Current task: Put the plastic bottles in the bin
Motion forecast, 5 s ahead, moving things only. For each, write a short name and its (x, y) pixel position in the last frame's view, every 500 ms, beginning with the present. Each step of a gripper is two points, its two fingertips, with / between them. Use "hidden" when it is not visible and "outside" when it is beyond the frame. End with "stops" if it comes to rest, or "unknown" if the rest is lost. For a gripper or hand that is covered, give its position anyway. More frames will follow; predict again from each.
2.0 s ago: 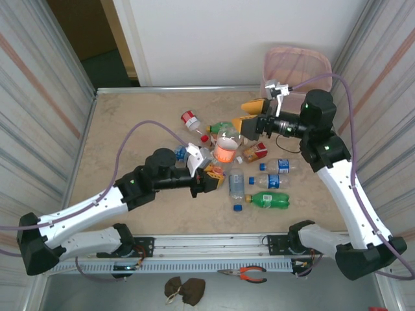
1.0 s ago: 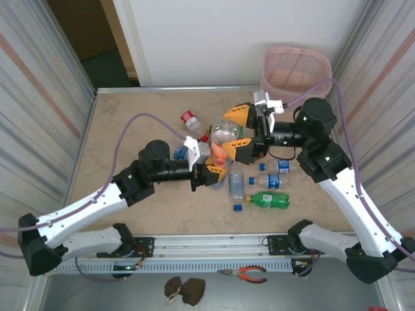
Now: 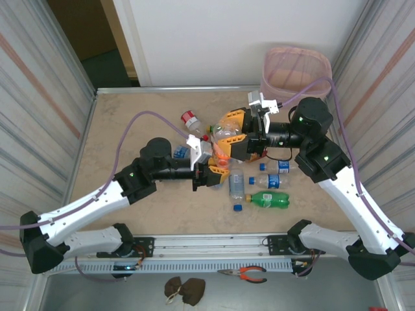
clear bottle with orange label and cap: (224, 141) (225, 139) (257, 87) (296, 61) (289, 63) (288, 78) hidden hidden hidden hidden hidden
robot's left gripper: (228, 166)/(229, 173) (227, 159)/(231, 174) (207, 139)/(217, 155) (206, 134)/(216, 146) (206, 134)/(215, 147) (200, 135)/(211, 147) (198, 135)/(210, 146) (191, 139)/(204, 145) (166, 148)/(179, 141) (157, 171)/(166, 153) (162, 186)/(167, 166)
robot's right gripper: (219, 142)/(220, 123) (218, 139)/(220, 123) (252, 75)/(263, 71) (303, 39)/(314, 47) (305, 47)/(310, 61) (293, 74)/(295, 87) (294, 76)/(296, 94) (310, 61)/(311, 82) (314, 64)/(321, 84) (316, 79)/(324, 98) (318, 83)/(326, 101)

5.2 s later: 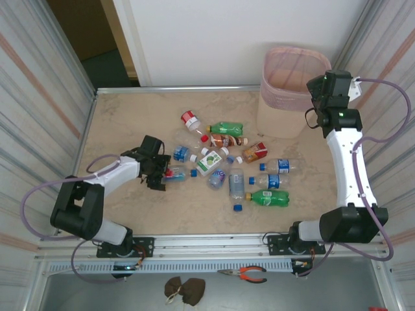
blue-capped bottle with red flower label: (175, 174) (175, 173) (171, 163) (177, 140) (191, 131) (207, 133) (213, 133) (213, 132) (249, 95) (292, 58) hidden
robot's left gripper: (166, 185)/(170, 165) (168, 180)/(170, 167) (161, 167)/(164, 155) (166, 141)/(171, 134) (183, 114)/(186, 115) (206, 120)/(206, 132) (215, 124)/(214, 137) (214, 119)/(214, 137) (194, 115)/(201, 134) (193, 117)/(202, 135) (193, 122)/(201, 139)
robot's right gripper: (318, 84)/(326, 102) (319, 85)/(327, 102) (298, 82)/(310, 92) (252, 90)/(263, 86) (228, 119)/(232, 103) (218, 135)/(217, 115) (217, 147)/(213, 132) (216, 142)/(215, 131) (248, 98)/(254, 91) (296, 51)/(304, 54) (285, 60)/(293, 63)

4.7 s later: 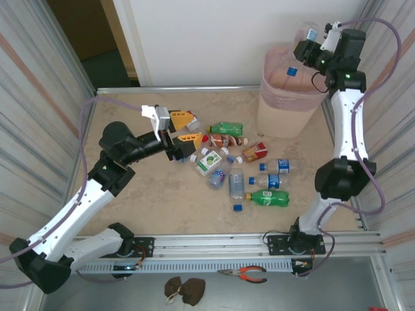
robot's left gripper: (193, 118)/(202, 136) (191, 122)/(200, 139) (190, 121)/(199, 137) (189, 121)/(198, 136) (187, 124)/(198, 136) (186, 132)/(197, 140) (181, 149)/(191, 154) (181, 153)/(191, 157) (181, 152)/(191, 155) (177, 150)/(189, 152) (180, 149)/(191, 150)
robot's right gripper: (298, 47)/(305, 50) (276, 73)/(283, 75) (271, 96)/(278, 98) (266, 102)/(279, 106) (273, 84)/(288, 88) (273, 73)/(291, 74) (250, 112)/(268, 111) (236, 160)/(253, 159) (227, 173)/(245, 172) (228, 178)/(245, 177) (230, 178)/(245, 177)

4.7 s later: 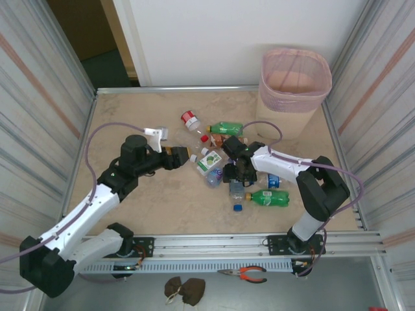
blue-capped bottle with pale blue label: (237, 189) (238, 189) (241, 182) (252, 154) (277, 103) (298, 67) (299, 65) (292, 83) hidden hidden hidden
robot's left gripper: (179, 150)/(190, 151) (180, 147)/(191, 148) (180, 147)/(191, 147) (179, 147)/(190, 147) (178, 147)/(189, 148) (176, 149)/(187, 149) (176, 149)/(187, 149) (177, 149)/(188, 149) (173, 151)/(184, 151) (172, 153)/(183, 152) (166, 158)/(178, 152)
robot's right gripper: (229, 179)/(245, 178) (231, 178)/(244, 177) (232, 173)/(245, 173) (247, 139)/(259, 141) (277, 82)/(289, 86) (309, 43)/(321, 47) (301, 52)/(312, 54) (288, 82)/(298, 83) (278, 96)/(291, 97) (278, 88)/(294, 90) (281, 73)/(300, 74)

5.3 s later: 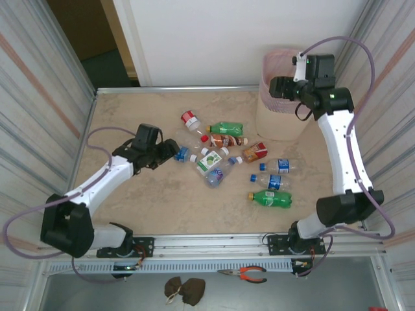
white-capped bottle with blue label: (180, 153) (180, 153) (180, 153) (180, 153) (179, 154) (176, 148) (180, 135) (192, 132) (203, 137) (206, 139) (210, 133)
robot's left gripper: (163, 159)/(176, 150) (160, 155)/(172, 142) (160, 152)/(171, 138) (162, 156)/(171, 142) (166, 154)/(173, 142) (161, 145)/(168, 134) (168, 125)/(175, 120) (185, 112)/(188, 117) (204, 120)/(202, 135) (208, 123)/(204, 140) (200, 114)/(201, 138)
robot's right gripper: (275, 85)/(295, 86) (276, 95)/(296, 95) (278, 98)/(299, 99) (278, 100)/(299, 101) (276, 102)/(297, 102) (269, 112)/(289, 112) (236, 129)/(250, 120) (215, 141)/(224, 126) (205, 142)/(209, 124) (203, 147)/(203, 131) (204, 143)/(205, 129)

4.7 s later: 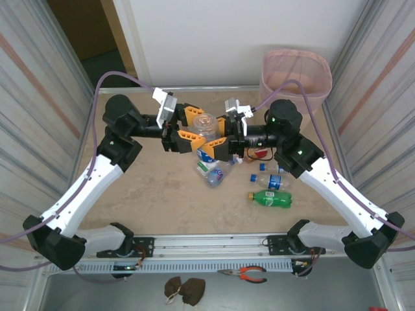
white-capped bottle with blue label: (206, 139) (212, 128) (270, 76) (304, 63) (307, 77) hidden hidden hidden hidden hidden hidden
robot's left gripper: (208, 121)/(204, 140) (191, 112)/(196, 137) (187, 114)/(195, 135) (187, 116)/(195, 134) (188, 117)/(197, 134) (188, 117)/(197, 133) (189, 118)/(198, 134) (191, 120)/(202, 131) (183, 122)/(194, 122) (171, 136)/(185, 126) (173, 148)/(186, 133)
robot's right gripper: (203, 146)/(203, 132) (209, 130)/(213, 118) (265, 71)/(276, 68) (301, 48)/(313, 50) (301, 78)/(312, 80) (296, 97)/(307, 98) (294, 95)/(309, 97) (294, 80)/(311, 81) (294, 72)/(314, 73) (288, 87)/(307, 87) (287, 95)/(307, 94)

